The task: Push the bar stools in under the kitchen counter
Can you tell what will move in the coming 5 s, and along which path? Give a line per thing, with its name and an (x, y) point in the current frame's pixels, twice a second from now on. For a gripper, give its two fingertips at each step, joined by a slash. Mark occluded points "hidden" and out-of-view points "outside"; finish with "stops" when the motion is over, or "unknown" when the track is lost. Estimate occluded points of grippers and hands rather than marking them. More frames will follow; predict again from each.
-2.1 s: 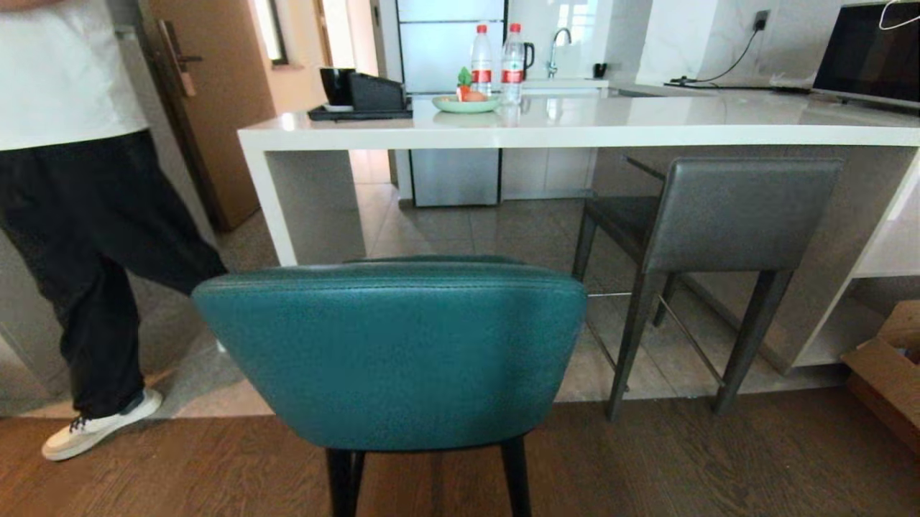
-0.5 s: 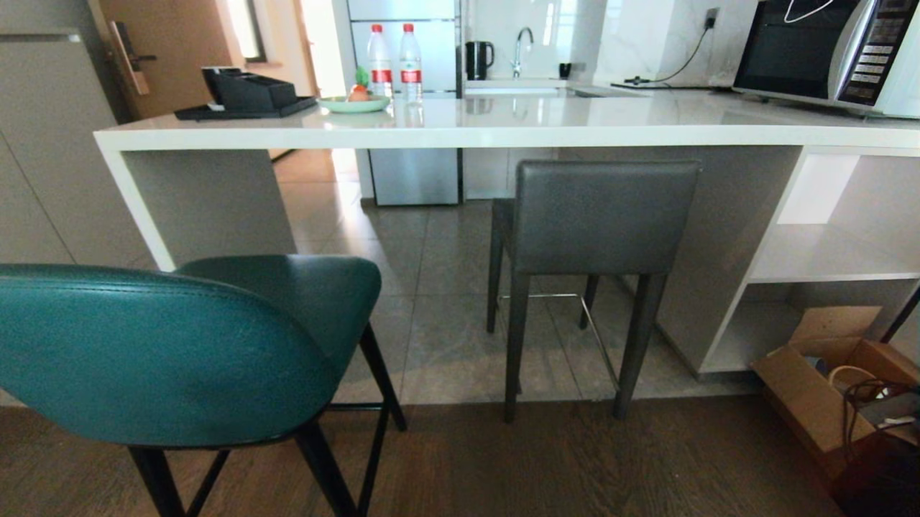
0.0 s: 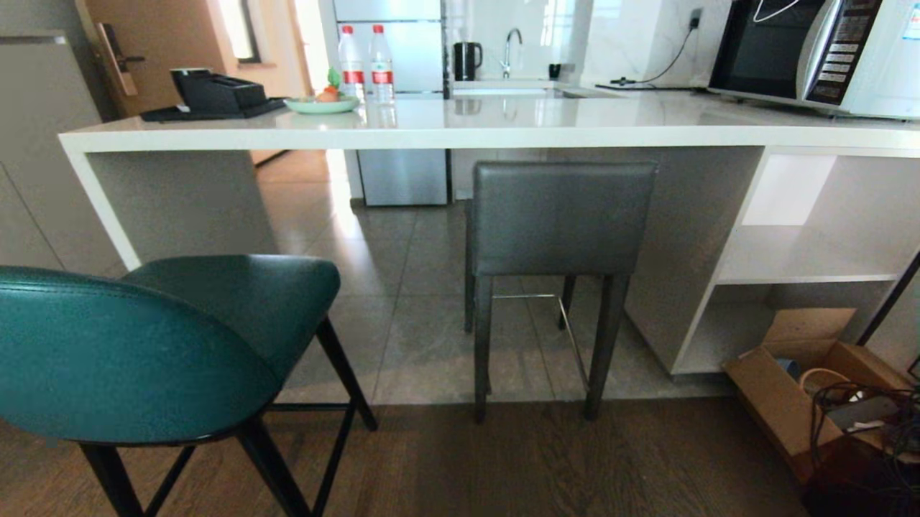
gray leather bar stool: (553, 251) (516, 251) (487, 251) (481, 254) (486, 275) (492, 304) (499, 333) (508, 369) (512, 381) stops
water bottle with red label: (352, 66) (322, 67) (302, 69) (293, 69) (283, 69) (270, 70) (257, 70) (239, 71) stops
water bottle with red label: (381, 66) (350, 67) (329, 69) (321, 69) (313, 69) (303, 69) (292, 69) (275, 69) stops

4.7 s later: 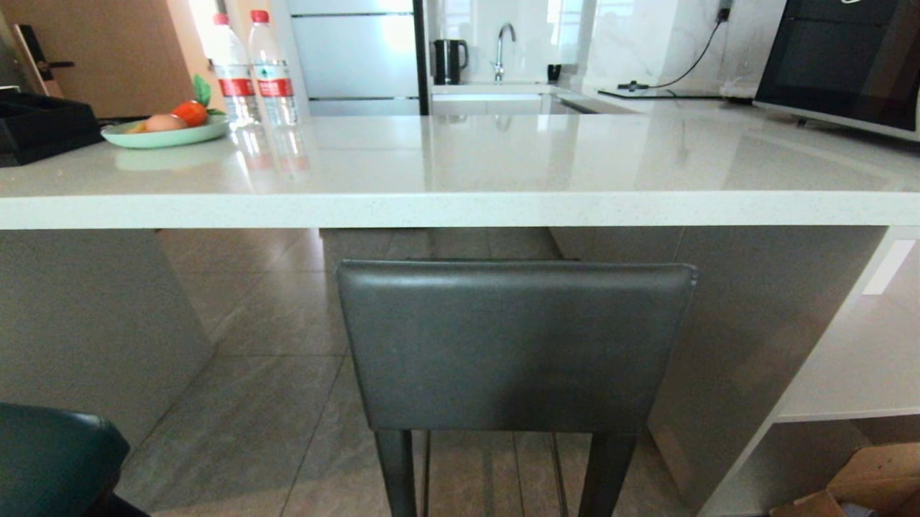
robot's left gripper: outside outside (90, 398)/(93, 398) (223, 316)/(225, 316) (294, 298)/(296, 298) (319, 300)/(321, 300) (336, 300)/(338, 300) (345, 296)/(347, 296) (358, 295)/(360, 295) (366, 303)/(368, 303) (365, 307)/(367, 308)
robot's right gripper: outside outside outside (846, 361)/(849, 361) (757, 337)/(759, 337) (714, 333)/(717, 333) (682, 323)/(684, 323) (659, 307)/(661, 307) (653, 302)/(654, 302) (637, 307)/(639, 307) (640, 311)/(642, 311)

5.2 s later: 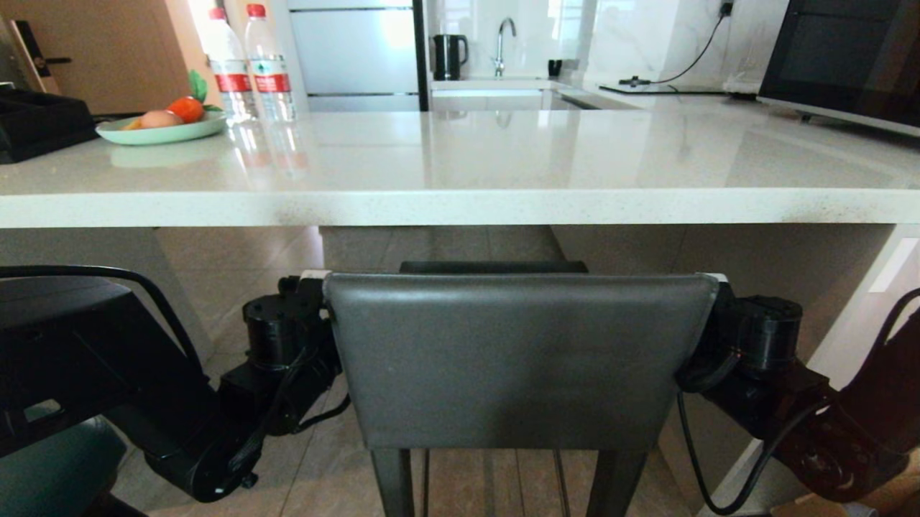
gray leather bar stool: (515, 393) (516, 401) (516, 401) (516, 401) (519, 404) (519, 406) (520, 410) (534, 418) (524, 413) (517, 408) (522, 406)
water bottle with red label: (231, 69) (231, 69) (234, 69) (251, 66) (269, 65) (284, 65) stops
water bottle with red label: (269, 66) (269, 66) (271, 66) (287, 65) (300, 65) (313, 63) stops
robot's left gripper: (366, 309)/(368, 309) (361, 319)/(363, 319) (363, 313)/(365, 314) (372, 325)/(374, 325) (372, 326)/(374, 326) (371, 329)/(374, 329) (372, 330)/(374, 330) (377, 325)/(379, 325) (373, 328)/(375, 328) (369, 325)/(371, 325) (372, 312)/(374, 312)
robot's right gripper: (643, 315)/(645, 315) (645, 321)/(647, 321) (645, 319)/(647, 319) (642, 316)/(644, 316) (643, 316)/(645, 316) (644, 317)/(646, 317) (649, 312)/(651, 312) (661, 333)/(663, 333) (656, 324)/(658, 324) (639, 309)/(641, 309) (644, 318)/(646, 318)

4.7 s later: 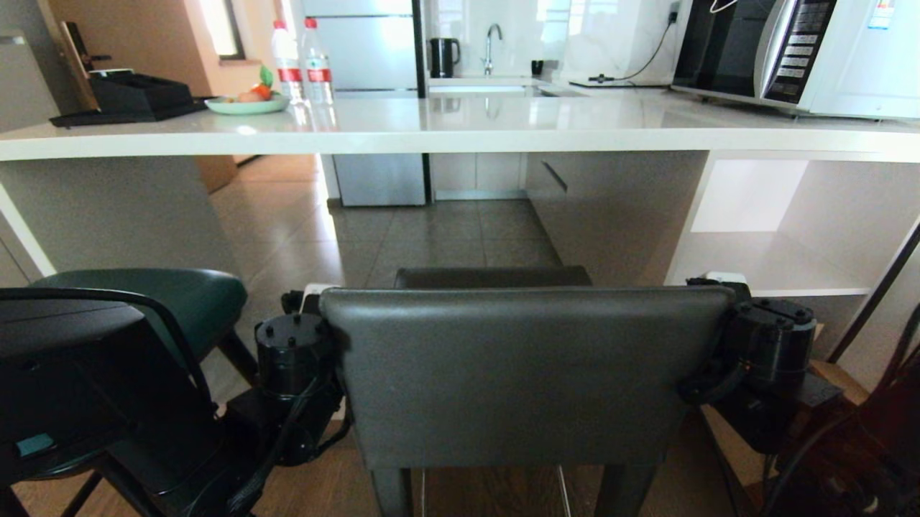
robot's left gripper: (371, 319)/(373, 319) (370, 313)/(372, 313) (309, 311)/(312, 311) (246, 303)/(249, 303) (115, 306)/(118, 306) outside outside outside outside outside outside
robot's right gripper: (643, 315)/(646, 315) (646, 316)/(648, 316) (704, 297)/(706, 297) (773, 283)/(775, 284) outside outside outside outside outside outside outside

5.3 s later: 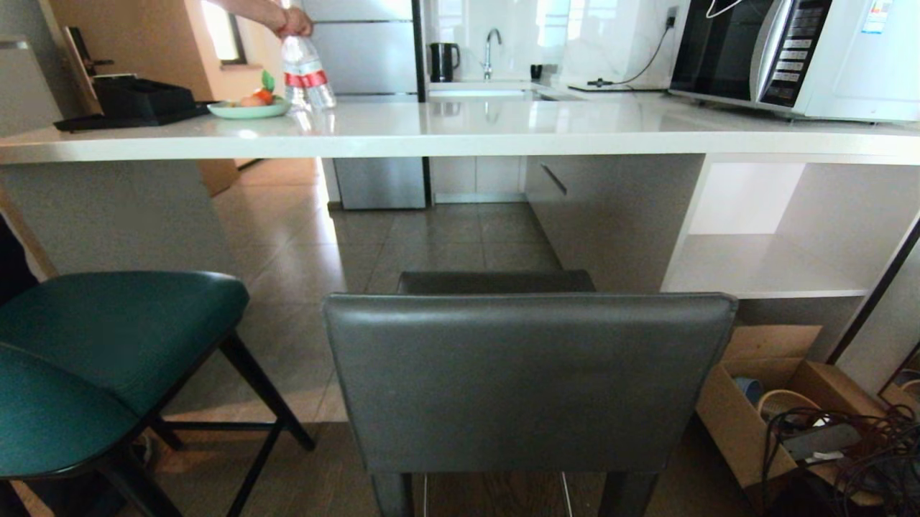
gray leather bar stool: (522, 411) (522, 411) (522, 411) (522, 411) (522, 411) (522, 411) (521, 408) (519, 398) (527, 388) (575, 388) (631, 387)

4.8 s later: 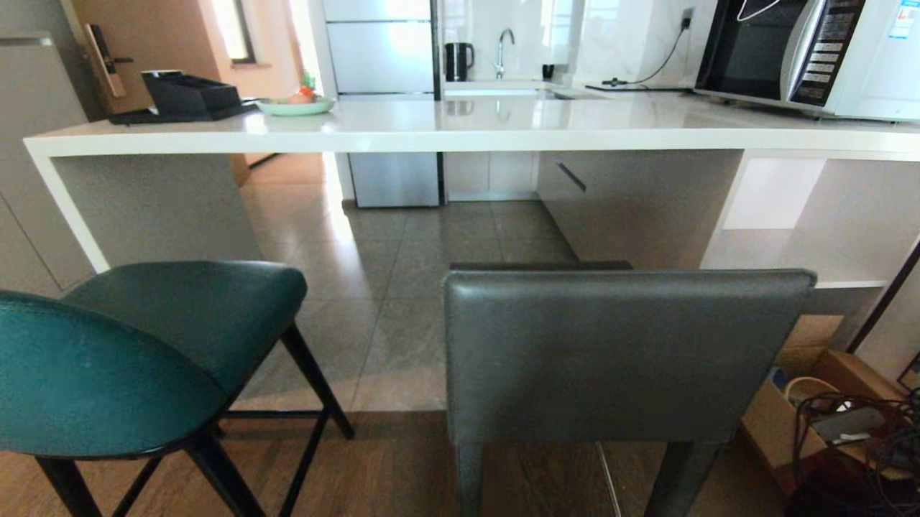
gray leather bar stool: (604, 388) (670, 386) (718, 383) (738, 380) (746, 380) (754, 379) (784, 378) (818, 377) (850, 376) (851, 376) (865, 386)

